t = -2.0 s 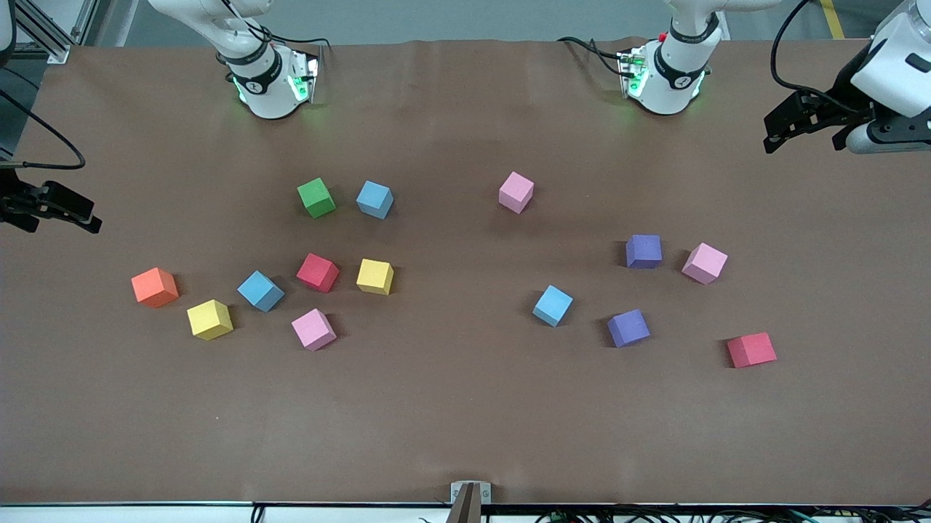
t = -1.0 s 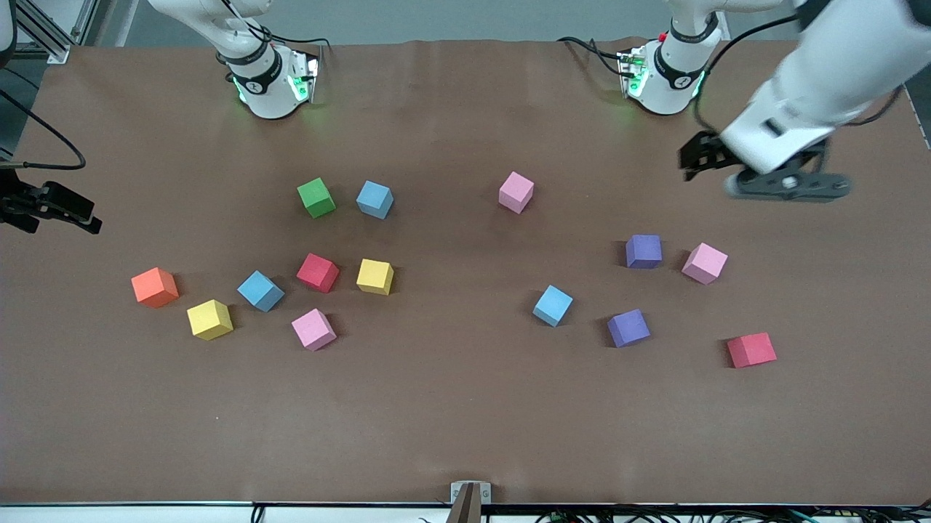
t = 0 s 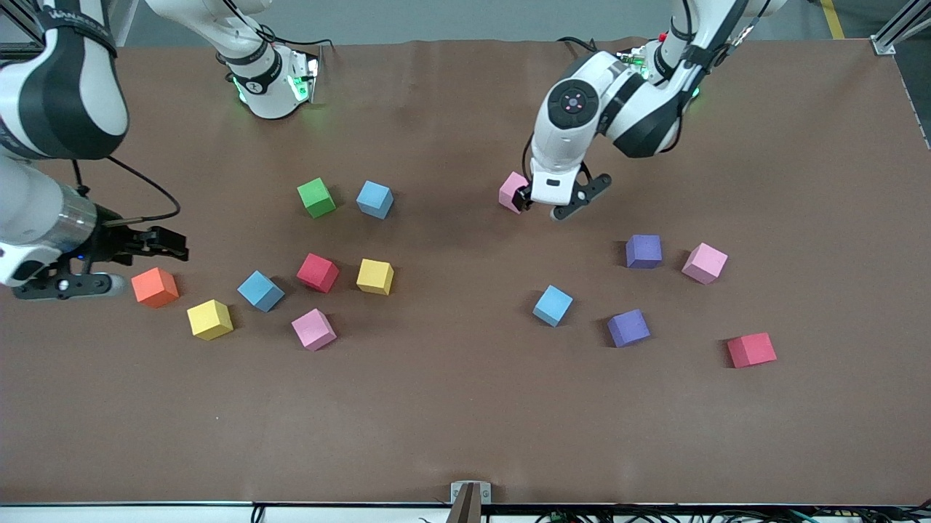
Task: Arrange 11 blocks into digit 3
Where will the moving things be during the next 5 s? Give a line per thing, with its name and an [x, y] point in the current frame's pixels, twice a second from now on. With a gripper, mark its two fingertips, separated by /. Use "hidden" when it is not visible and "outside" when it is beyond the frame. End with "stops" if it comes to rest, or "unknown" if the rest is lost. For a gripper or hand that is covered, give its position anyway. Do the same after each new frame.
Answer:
pink block: [516, 192] [516, 192] [515, 193] [496, 197] [479, 195] [474, 196] [470, 199] [469, 197] [466, 192] stops
robot's left gripper: [526, 207]/[558, 184] [515, 206]/[535, 178] [509, 208]/[527, 180] [489, 203]/[505, 190] [462, 195]/[482, 191] [461, 197]/[482, 197] [459, 200]/[480, 199] [457, 198]/[478, 198] [453, 192]/[474, 192] [445, 188]/[479, 187] [447, 192]/[485, 187]
robot's right gripper: [134, 260]/[186, 256] [202, 255]/[248, 253] [298, 261]/[340, 265] [355, 266]/[393, 272] [354, 272]/[392, 279] [346, 278]/[385, 282] [348, 277]/[386, 281] [350, 277]/[387, 281] [362, 278]/[386, 282] [358, 280]/[380, 287] [350, 274]/[370, 288]

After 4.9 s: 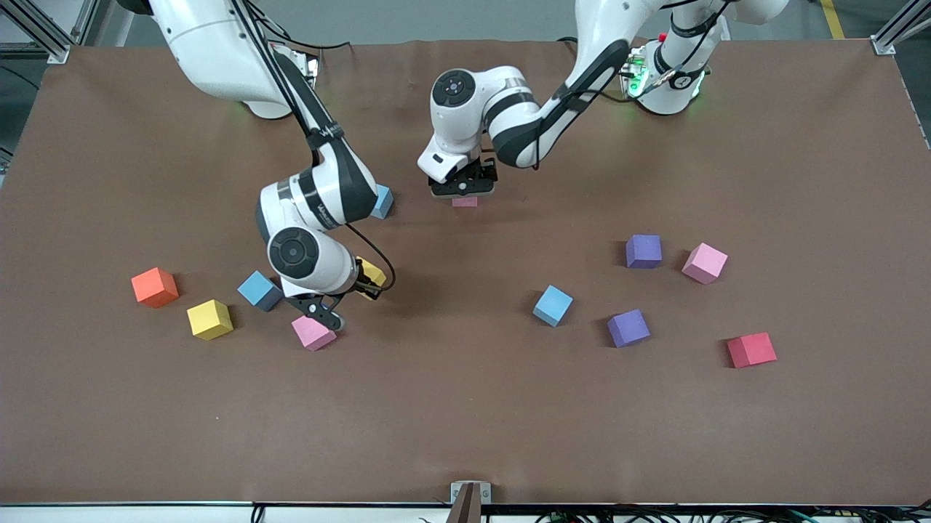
yellow block: [368, 278] [364, 275] [364, 253] [364, 231] [382, 213] [398, 208] [410, 198] [420, 194] [425, 195] stops
light blue block: [553, 305] [553, 305] [553, 305] [553, 305] [553, 305] [553, 305] [553, 305] [553, 304] [554, 302] [539, 277] [525, 247]
robot's left gripper: [444, 190]/[481, 187] [493, 239]/[531, 224] [578, 303]/[610, 275] [586, 320]/[608, 285] [584, 324]/[600, 286] [564, 316]/[580, 279] [549, 315]/[565, 281] [550, 319]/[567, 286] [549, 315]/[561, 291] [533, 292]/[540, 268] [521, 252]/[520, 228]
robot's right gripper: [352, 275]/[372, 288] [346, 276]/[366, 291] [340, 275]/[358, 292] [339, 235]/[356, 255] [379, 201]/[389, 223] [388, 198]/[392, 220] [404, 189]/[406, 211] [413, 185]/[413, 206] [421, 184]/[421, 205] stops

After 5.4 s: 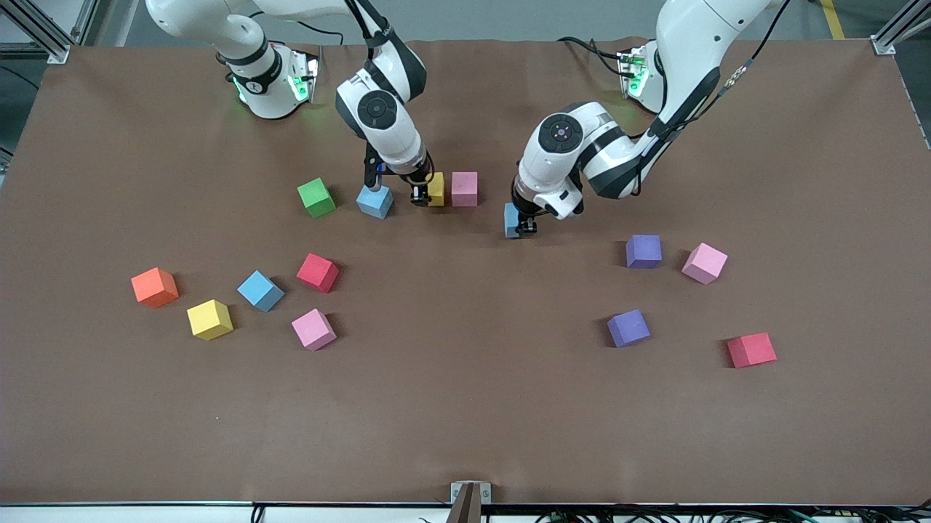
light blue block: [518, 221] [504, 204] [496, 193] [493, 190] stops
robot's left gripper: [519, 231]/[517, 209] [506, 215]/[503, 193] [496, 203]/[495, 182] [492, 199]/[492, 178] [492, 198]/[491, 177] [492, 198]/[491, 177] [492, 198]/[491, 177] [491, 198]/[490, 177] [489, 199]/[489, 179] [489, 202]/[489, 177] [489, 207]/[490, 175]
robot's right gripper: [427, 179]/[427, 199] [430, 179]/[430, 200] [433, 179]/[432, 199] [435, 179]/[434, 199] [436, 178]/[435, 200] [433, 170]/[432, 203] [435, 157]/[435, 193] [393, 187]/[394, 226] [326, 222]/[350, 255] [320, 225]/[353, 249] [341, 216]/[376, 234]

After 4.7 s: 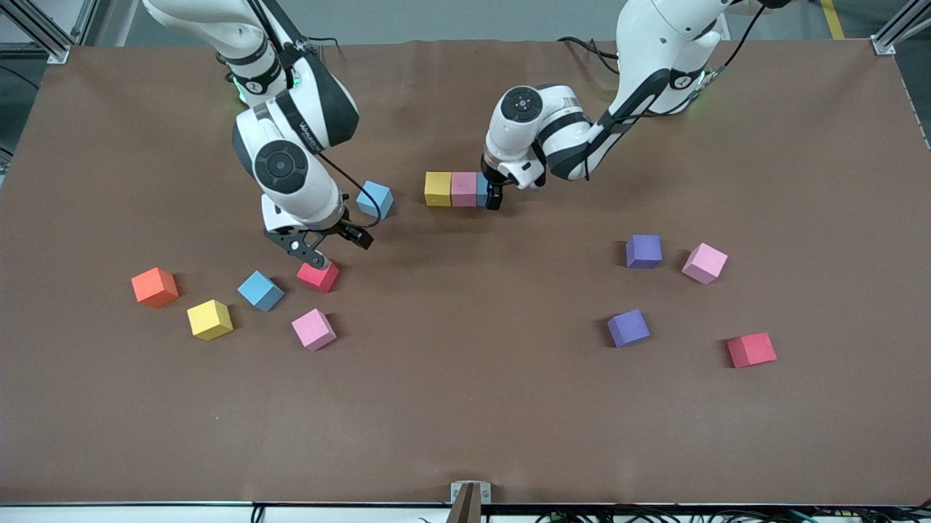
light blue block: [375, 199] [375, 199] [375, 199] [375, 199] [375, 199] [374, 201] [375, 206] [380, 221] [384, 236] [415, 247] [432, 241]
purple block: [628, 328] [628, 328] [628, 328] [628, 328] [628, 328] [628, 328] [628, 328] [628, 328] [628, 328] [620, 319] [617, 290]
robot's left gripper: [489, 205]/[489, 174] [488, 205]/[489, 173] [488, 199]/[489, 165] [528, 239]/[531, 202] [577, 285]/[593, 249] [627, 330]/[655, 302] [625, 348]/[658, 327] [620, 344]/[654, 325] [615, 332]/[643, 316] [607, 322]/[628, 308] [606, 292]/[628, 279]
robot's right gripper: [326, 220]/[361, 242] [349, 208]/[383, 224] [346, 196]/[381, 207] [347, 198]/[382, 208] [348, 194]/[383, 204] [356, 193]/[389, 203] [361, 195]/[386, 202] [366, 199]/[387, 205] [366, 225]/[390, 227] [401, 244]/[425, 243] [417, 228]/[440, 226]

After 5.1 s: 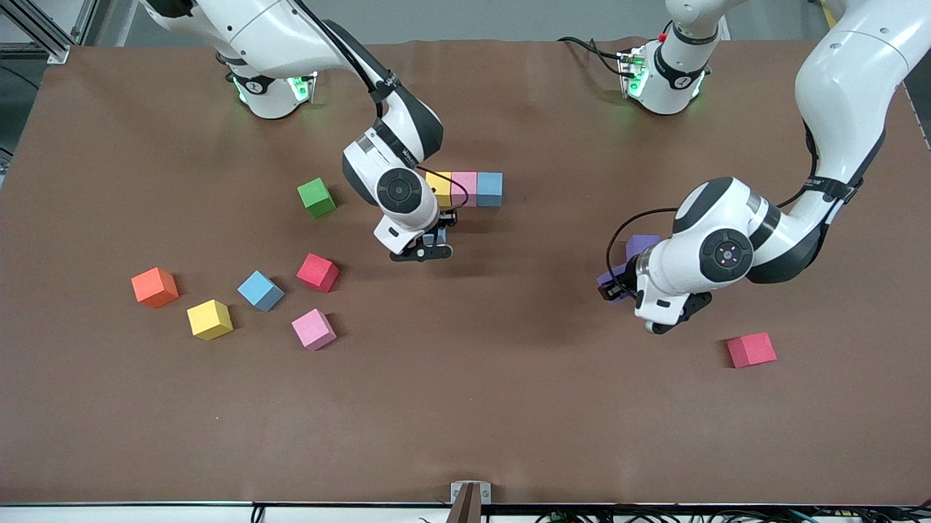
light blue block: [433, 238] [440, 228] [439, 221] [439, 217] stops
purple block: [617, 283] [586, 271] [579, 270] [574, 270] [572, 270] [563, 267] [550, 262] [545, 263] [545, 269] stops
robot's left gripper: [606, 288]/[628, 274] [574, 275]/[594, 258] [569, 274]/[589, 258] [564, 274]/[585, 259] [561, 274]/[583, 261] [560, 273]/[582, 262] [540, 266]/[561, 253] [534, 267]/[554, 251] [534, 273]/[554, 257] [535, 276]/[555, 260] [538, 279]/[557, 262]
robot's right gripper: [418, 226]/[441, 224] [427, 222]/[449, 221] [426, 216]/[449, 215] [426, 213]/[448, 211] [427, 212]/[449, 210] [420, 211]/[454, 209] [415, 211]/[452, 213] [346, 255]/[386, 268] [292, 314]/[334, 316] [285, 346]/[324, 328] [288, 347]/[325, 328]

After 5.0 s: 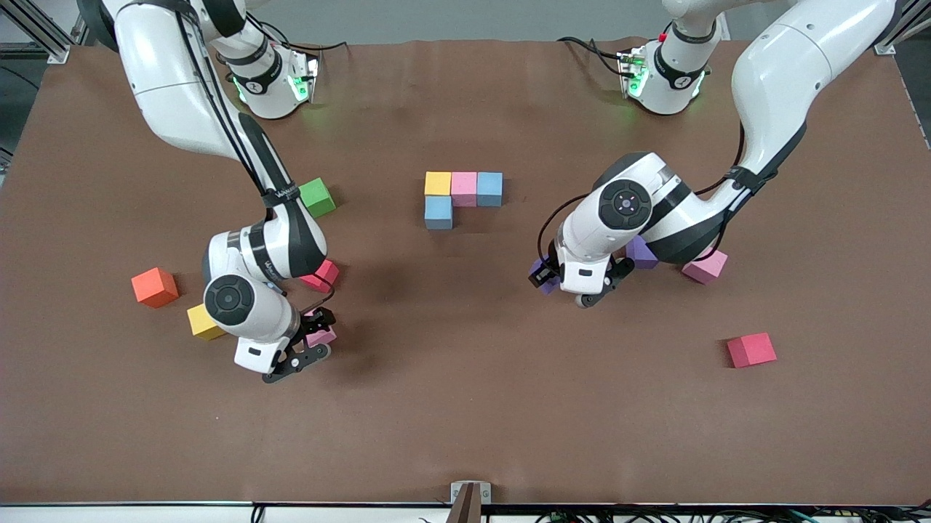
pink block: [314, 330] [314, 330] [316, 334] [318, 336] [333, 332] [390, 307] [429, 276] [434, 265] [439, 254] [441, 246] [440, 243]
robot's right gripper: [288, 347]/[325, 328] [291, 346]/[328, 327] [293, 344]/[329, 324] [301, 337]/[326, 323] [317, 336]/[339, 325] [380, 304]/[403, 296] [420, 264]/[443, 260] [429, 245]/[451, 242] [430, 244]/[450, 241] [431, 239]/[451, 237] [429, 236]/[449, 234]

